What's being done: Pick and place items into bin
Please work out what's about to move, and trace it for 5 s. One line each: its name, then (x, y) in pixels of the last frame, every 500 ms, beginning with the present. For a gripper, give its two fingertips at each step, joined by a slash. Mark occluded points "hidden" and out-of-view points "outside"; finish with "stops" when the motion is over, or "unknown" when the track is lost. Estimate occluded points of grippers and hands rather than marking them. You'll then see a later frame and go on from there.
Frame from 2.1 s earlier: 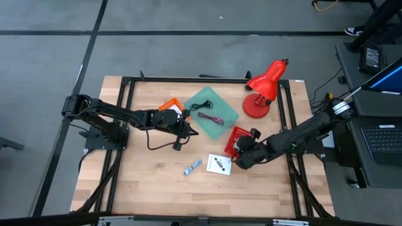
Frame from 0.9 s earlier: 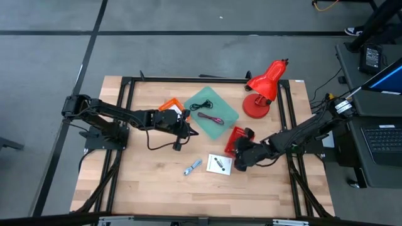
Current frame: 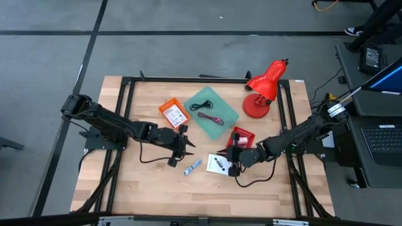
light blue bundled cable: (193, 167) (193, 167) (193, 167) (193, 167) (191, 167) (187, 166) (184, 160) (185, 149) (185, 135) (189, 122) (202, 115)
robot's left gripper: (195, 147)/(193, 154) (192, 153)/(191, 161) (193, 160)/(193, 168) (190, 164)/(191, 172) (188, 166)/(188, 171) (186, 167)/(185, 168) (187, 159)/(187, 160) (188, 150)/(188, 151) (190, 134)/(190, 135) (191, 121)/(191, 123) (205, 113)/(205, 114)
robot's right gripper: (217, 153)/(217, 153) (217, 153)/(217, 153) (217, 152)/(217, 152) (217, 152)/(217, 152) (215, 155)/(215, 154) (213, 155)/(213, 155) (213, 155)/(213, 155) (212, 156)/(212, 156) (208, 151)/(208, 151) (207, 140)/(207, 139) (210, 135)/(210, 135)

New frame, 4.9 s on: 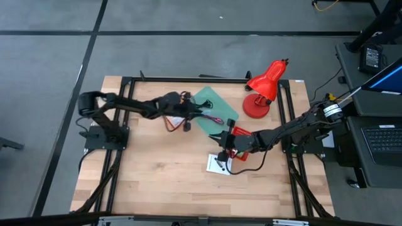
light blue bundled cable: (201, 114) (207, 119) (209, 121) stops
white flat package: (219, 164) (219, 164) (219, 164) (219, 164) (219, 164) (219, 164) (219, 164) (217, 164) (212, 162) stops
robot's left gripper: (203, 113)/(203, 115) (212, 114)/(211, 115) (212, 113)/(211, 116) (209, 114)/(209, 118) (196, 125)/(196, 125) (193, 138)/(193, 138) (192, 147)/(192, 147) (191, 154)/(191, 154) (187, 151)/(187, 151) (186, 151)/(186, 151) (184, 158)/(184, 158)
robot's right gripper: (210, 136)/(210, 136) (211, 132)/(211, 132) (211, 132)/(211, 132) (211, 133)/(211, 132) (216, 141)/(216, 141) (219, 153)/(219, 153) (221, 161)/(221, 161) (220, 163)/(220, 163) (215, 160)/(215, 160) (209, 158)/(209, 158) (213, 156)/(213, 156)

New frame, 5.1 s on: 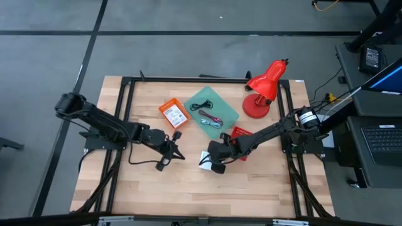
white flat package: (211, 162) (211, 163) (211, 163) (211, 163) (211, 163) (210, 162) (210, 161) (211, 160) (211, 161) (207, 161) (201, 154)
robot's right gripper: (213, 155)/(213, 155) (213, 155)/(213, 155) (212, 155)/(212, 155) (213, 157)/(213, 157) (213, 157)/(213, 157) (214, 156)/(214, 156) (213, 155)/(213, 155) (213, 154)/(213, 154) (209, 159)/(209, 159) (206, 160)/(206, 160) (200, 152)/(200, 152)

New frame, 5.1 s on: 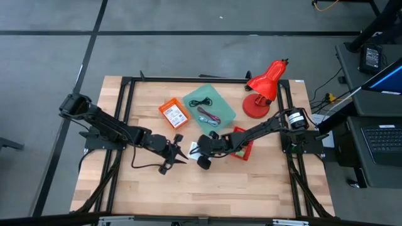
white flat package: (200, 153) (200, 153) (199, 153) (199, 152) (198, 152) (198, 151) (196, 153) (194, 154) (192, 154) (193, 152) (193, 150)
robot's left gripper: (188, 160)/(187, 163) (188, 160)/(187, 163) (190, 155)/(190, 156) (188, 148)/(188, 148) stops
robot's right gripper: (198, 151)/(198, 151) (202, 150)/(202, 150) (210, 147)/(210, 147) (213, 155)/(213, 155) (213, 156)/(213, 156) (211, 154)/(211, 154) (209, 155)/(209, 155) (206, 155)/(206, 155) (198, 155)/(198, 155) (195, 149)/(195, 149) (194, 148)/(194, 148)

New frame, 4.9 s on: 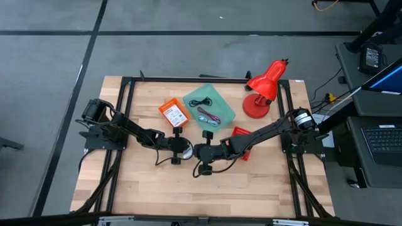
white flat package: (193, 150) hidden (220, 160) (220, 159) (216, 158) (213, 157) (209, 156) (207, 155) (205, 155) stops
robot's left gripper: (190, 149)/(190, 149) (193, 155)/(193, 155) (192, 154)/(192, 154) (192, 153)/(192, 154) (191, 155)/(191, 155) (191, 158)/(191, 158) (192, 160)/(192, 160) (191, 159)/(191, 159) (191, 158)/(191, 158) (191, 155)/(191, 155) (191, 153)/(191, 154)
robot's right gripper: (195, 148)/(195, 148) (196, 143)/(196, 143) (194, 144)/(194, 144) (210, 156)/(210, 156) (217, 157)/(217, 157) (206, 161)/(206, 161) (197, 153)/(197, 153) (209, 150)/(209, 150) (214, 154)/(214, 154) (214, 156)/(214, 156) (211, 156)/(211, 156)

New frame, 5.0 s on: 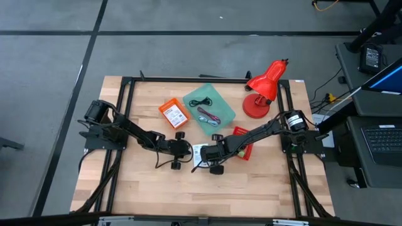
white flat package: (202, 155) (201, 156) (199, 157) (198, 157) (197, 156) (195, 156) (194, 154) (190, 154) stops
robot's right gripper: (211, 156)/(211, 156) (209, 156)/(209, 156) (207, 157)/(207, 157) (206, 156)/(206, 156) (204, 156)/(204, 156) (201, 156)/(201, 156) (198, 154)/(198, 154) (201, 154)/(201, 154) (199, 157)/(199, 157) (200, 158)/(200, 158) (196, 156)/(196, 156)

